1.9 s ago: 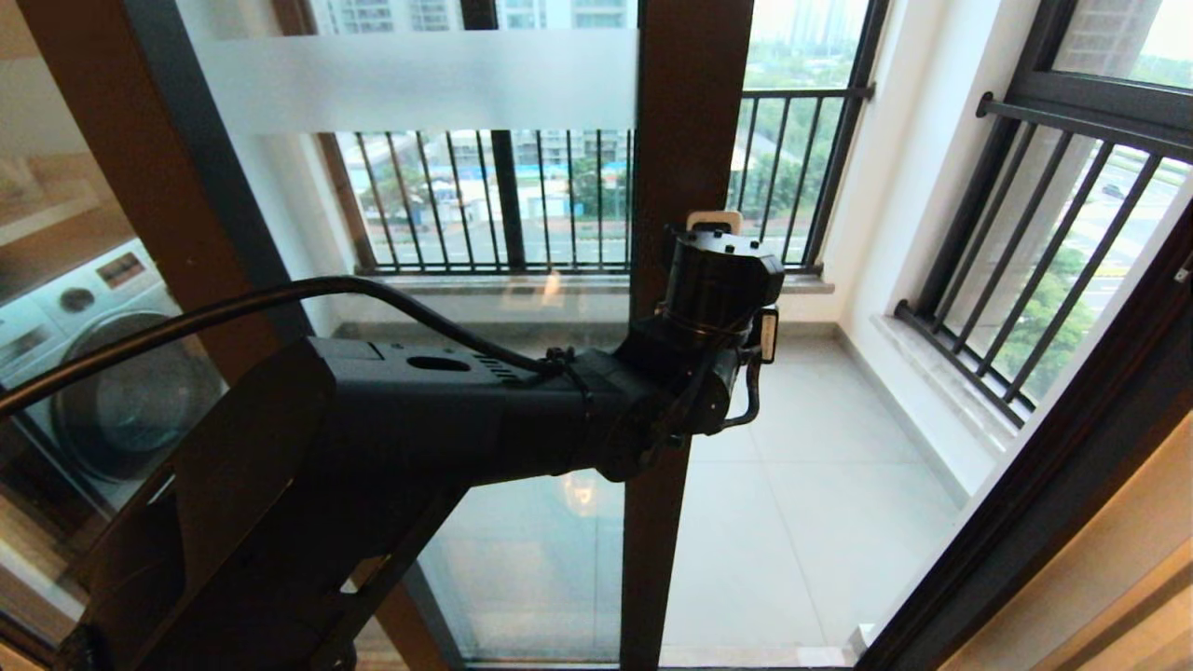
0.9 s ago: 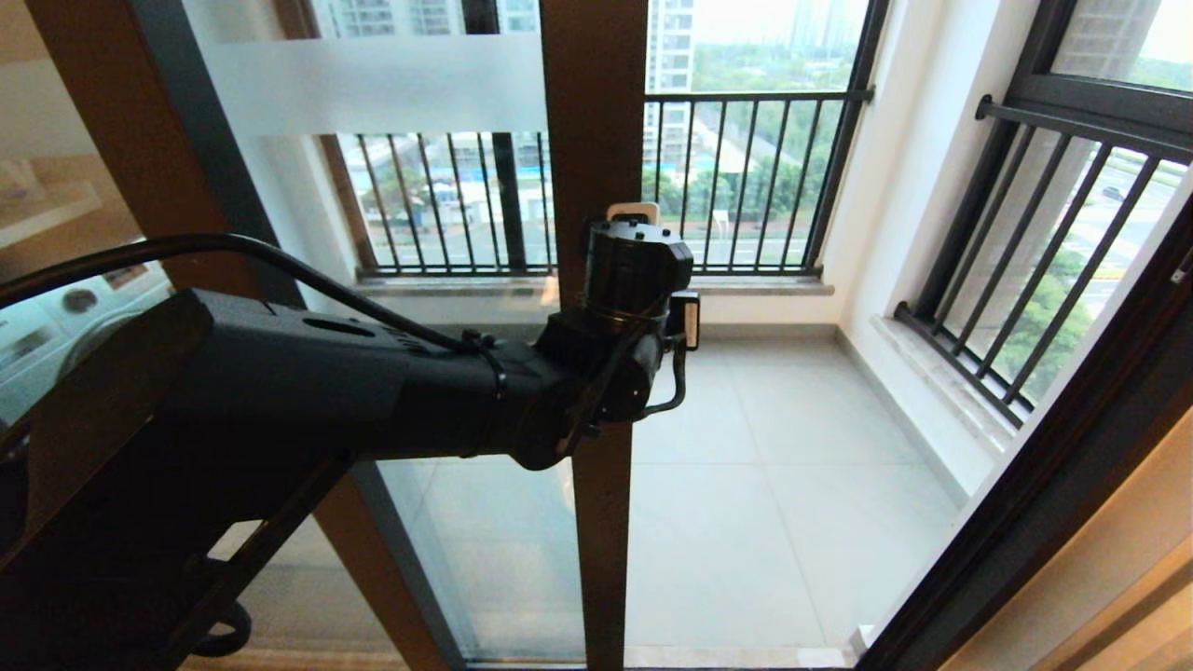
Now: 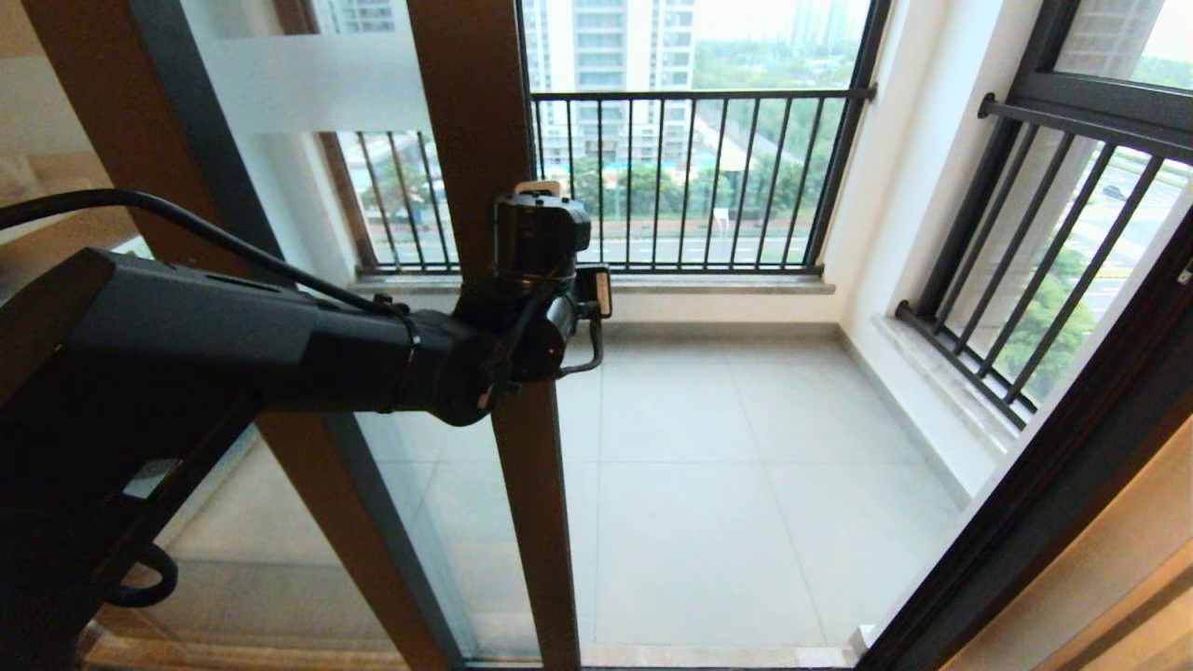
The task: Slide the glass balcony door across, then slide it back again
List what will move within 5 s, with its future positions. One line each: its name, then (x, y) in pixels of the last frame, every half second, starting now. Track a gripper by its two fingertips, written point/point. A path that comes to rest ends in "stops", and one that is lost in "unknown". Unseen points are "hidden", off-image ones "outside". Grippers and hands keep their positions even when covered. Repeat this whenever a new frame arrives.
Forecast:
brown-framed sliding glass door: (311, 321) (290, 324) (273, 327) (263, 329) (256, 330) (247, 333) (232, 338) (224, 339) (222, 341) stops
black robot gripper: (531, 272)/(524, 281) (498, 272)/(491, 281) (471, 268)/(464, 277) (455, 265)/(448, 275) (446, 265)/(438, 275) (429, 268)/(422, 278) (404, 269)/(397, 278) (391, 272)/(384, 282) (387, 274)/(380, 283) (381, 274)/(373, 283) (371, 274)/(364, 283)

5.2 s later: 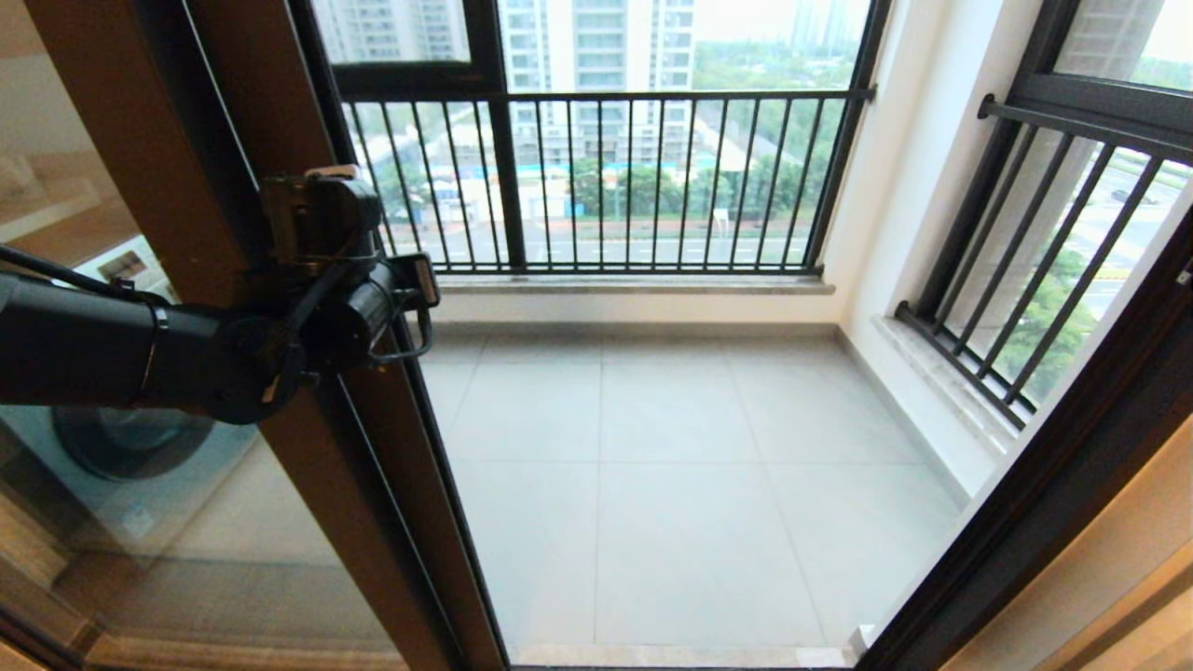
black robot gripper: (367, 274)/(360, 283) (378, 268)/(371, 279) (351, 299)/(348, 310) (353, 314)/(353, 324) (390, 306)/(390, 315) (424, 296)/(424, 306) (440, 298)/(440, 306) (454, 298)/(454, 306) (460, 296)/(460, 304) (462, 287)/(462, 294) (463, 286)/(463, 294)

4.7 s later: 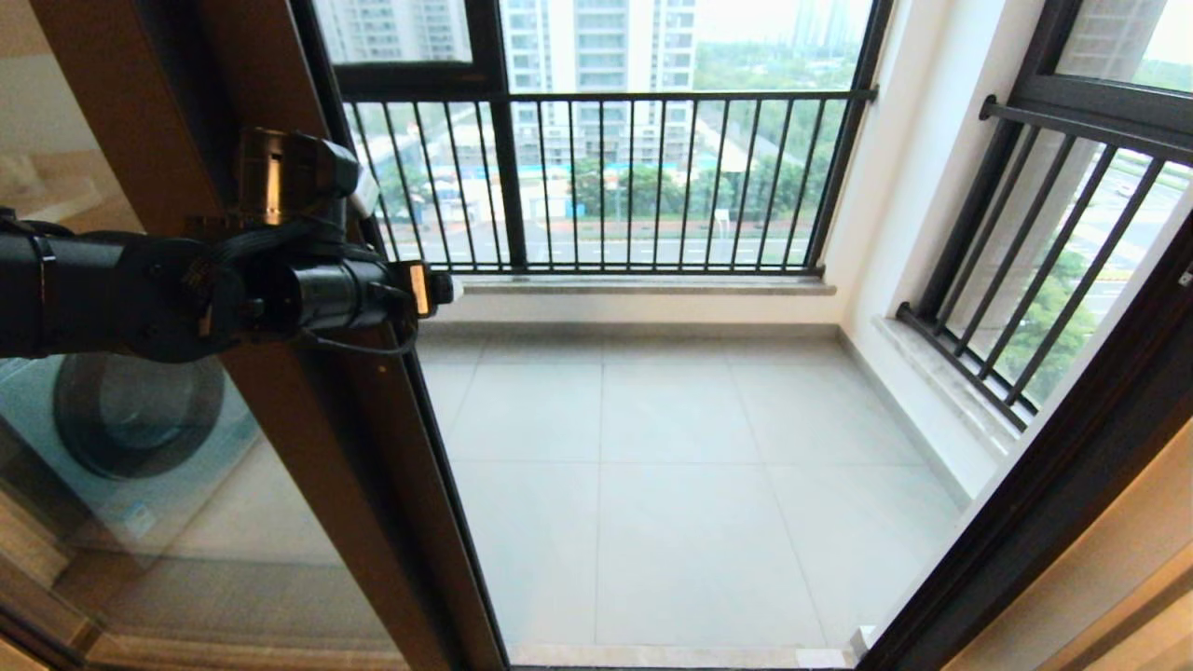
brown-framed sliding glass door: (211, 345) (211, 345) (216, 343) (222, 341) (228, 339) stops
black robot gripper: (462, 285)/(462, 293) (464, 287)/(464, 294) (470, 288)/(470, 296) (479, 291)/(479, 298) (495, 296)/(495, 304) stops

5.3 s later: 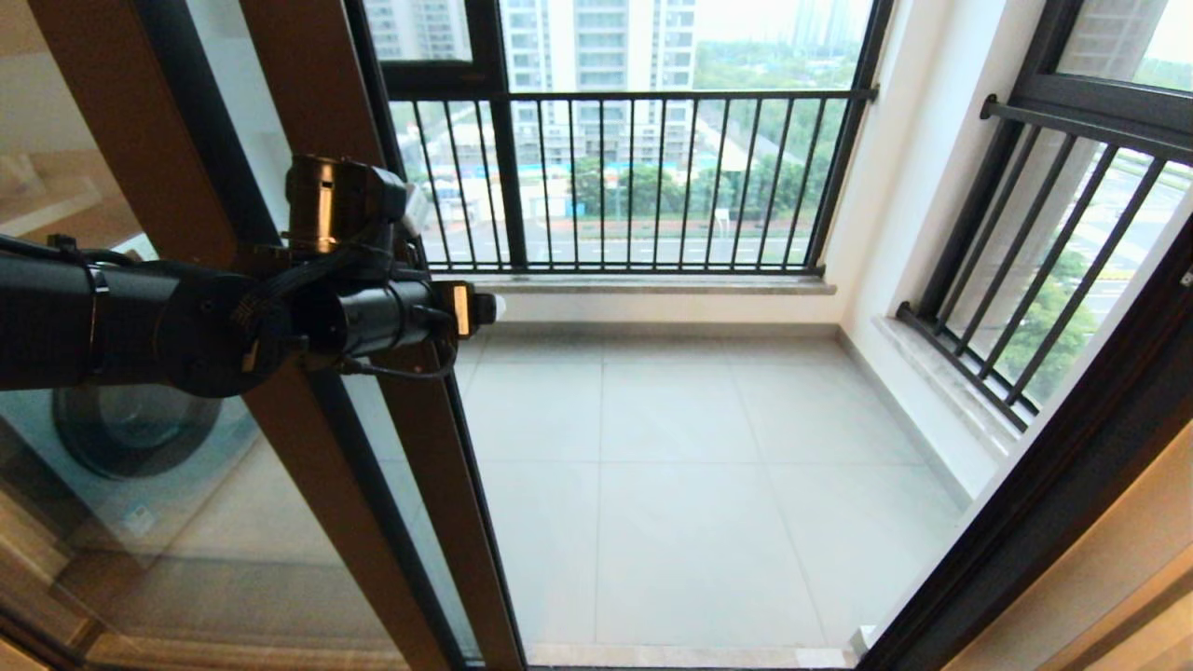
brown-framed sliding glass door: (235, 337) (238, 336) (243, 334) (250, 333) (257, 331) (266, 329) stops
black robot gripper: (505, 302)/(505, 309) (509, 302)/(509, 309) (519, 303)/(519, 311) (532, 306)/(532, 315) (544, 310)/(544, 320) (564, 314)/(564, 323) (575, 318)/(575, 327) (559, 325)/(559, 334) (539, 319)/(539, 328) (547, 313)/(547, 322) (553, 309)/(553, 318)

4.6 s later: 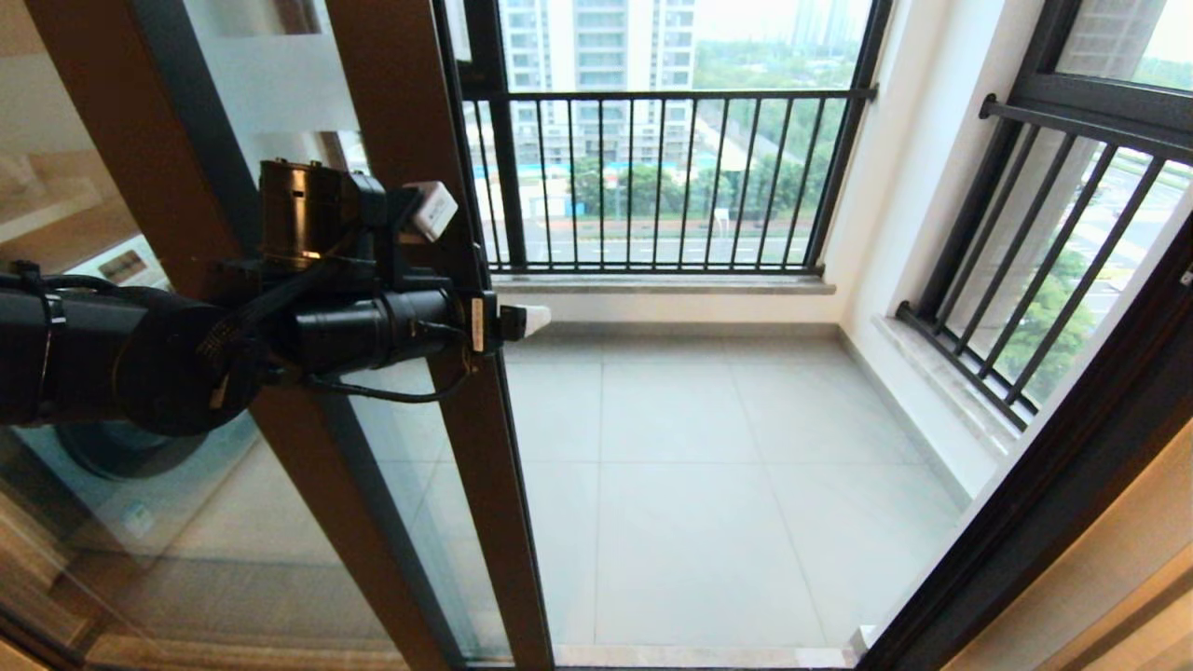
brown-framed sliding glass door: (272, 328) (272, 328) (275, 328) (289, 325) (315, 322) (343, 318) (354, 316) stops
black robot gripper: (548, 311)/(548, 321) (554, 308)/(554, 317) (560, 308)/(560, 317) (581, 310)/(581, 320) (622, 314)/(622, 323) (663, 320)/(663, 329) (675, 329)/(675, 339) (675, 338)/(675, 349) (661, 334)/(661, 346) (609, 295)/(607, 306) (601, 307)/(598, 317)

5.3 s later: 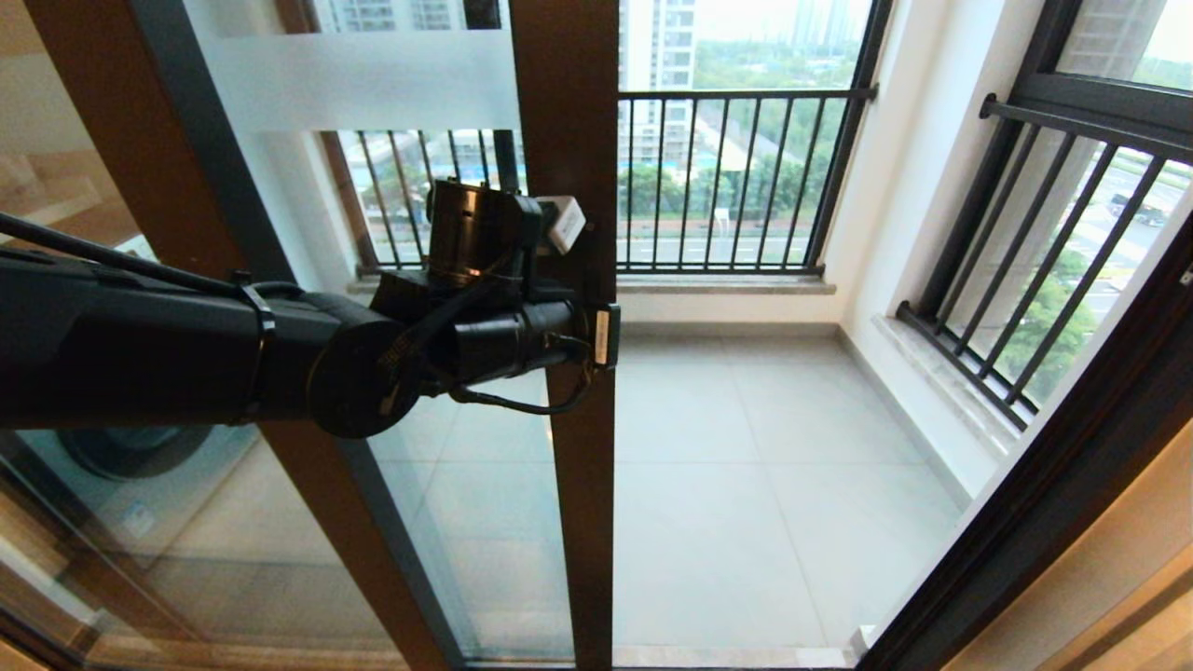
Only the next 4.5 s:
brown-framed sliding glass door: (360, 315) (360, 315) (360, 315) (364, 315) (372, 314) (387, 313) stops
black robot gripper: (598, 315)/(595, 324) (589, 310)/(585, 320) (591, 306)/(587, 315) (596, 306)/(592, 315) (607, 306)/(603, 315) (625, 309)/(622, 319) (616, 322)/(613, 333) (463, 308)/(462, 320) outside outside

